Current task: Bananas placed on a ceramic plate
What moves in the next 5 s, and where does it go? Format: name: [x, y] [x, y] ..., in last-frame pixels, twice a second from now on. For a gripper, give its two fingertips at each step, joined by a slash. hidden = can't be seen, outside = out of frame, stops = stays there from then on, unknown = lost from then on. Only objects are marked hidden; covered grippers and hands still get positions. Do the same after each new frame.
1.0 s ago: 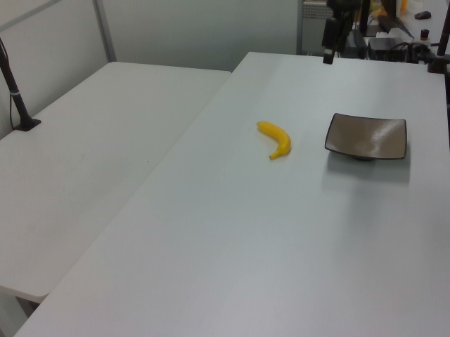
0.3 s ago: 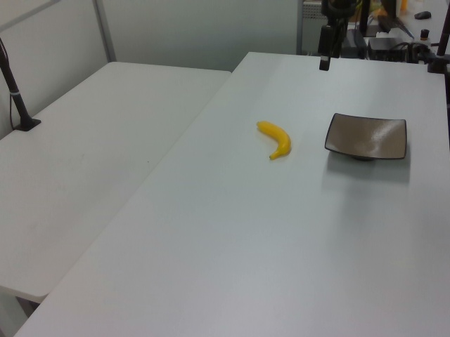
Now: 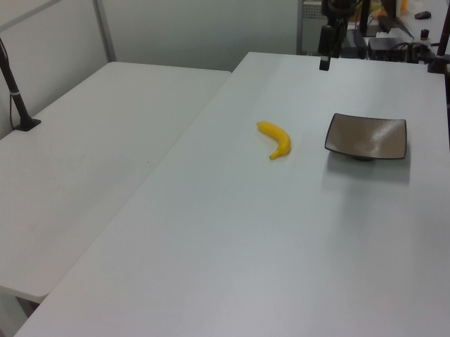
yellow banana: [278, 136] [278, 136] [278, 136] [278, 136] [278, 136] [278, 136] [278, 136] [278, 136] [278, 136] [278, 135] [276, 127]
gripper: [334, 58]/[324, 70] [334, 59]/[324, 71] [335, 65]/[323, 77] [323, 56]/[301, 64] [315, 72]/[293, 79] [305, 93]/[283, 101] [297, 113]/[276, 121] [289, 123]/[267, 130] [286, 129]/[265, 136] [279, 134]/[271, 137] [277, 125]/[269, 128]

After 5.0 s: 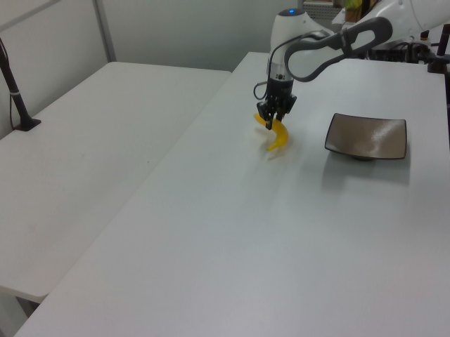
yellow banana: [276, 127] [295, 92] [342, 79] [370, 94] [370, 115] [373, 121] [375, 125] [373, 128] [367, 136] stops
gripper: [277, 125]/[269, 127] [295, 91]/[286, 93] [343, 78]/[335, 83] [370, 94]/[363, 99] [368, 115]/[362, 120] [371, 120]/[365, 125] [372, 124]/[366, 128] [373, 125]/[366, 130] [375, 115]/[359, 128] [359, 66]/[343, 78] [357, 39]/[341, 49]

